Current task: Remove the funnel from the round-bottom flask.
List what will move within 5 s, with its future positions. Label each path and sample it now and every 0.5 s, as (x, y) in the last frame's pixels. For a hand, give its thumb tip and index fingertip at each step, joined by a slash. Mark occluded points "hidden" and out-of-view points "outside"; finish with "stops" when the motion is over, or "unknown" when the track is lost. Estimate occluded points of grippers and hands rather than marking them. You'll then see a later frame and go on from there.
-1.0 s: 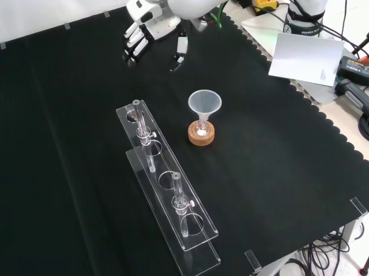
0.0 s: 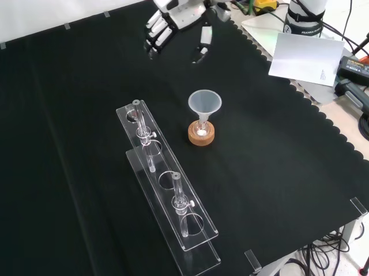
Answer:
white five-fingered robot hand: (194, 62)/(153, 57) (226, 68)/(179, 64) (241, 78)/(191, 76) (246, 88)/(195, 89) (244, 96)/(195, 99) (242, 102)/(192, 105) (238, 106)/(189, 110) (234, 109)/(185, 113) (230, 111)/(182, 116) (227, 110)/(182, 116) (228, 109)/(187, 114)

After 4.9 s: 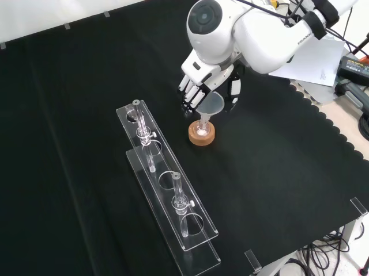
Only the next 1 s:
translucent plastic funnel: (208, 108) (209, 100) (210, 93)
white five-fingered robot hand: (228, 110)/(187, 116) (228, 104)/(188, 107) (229, 98)/(188, 98)

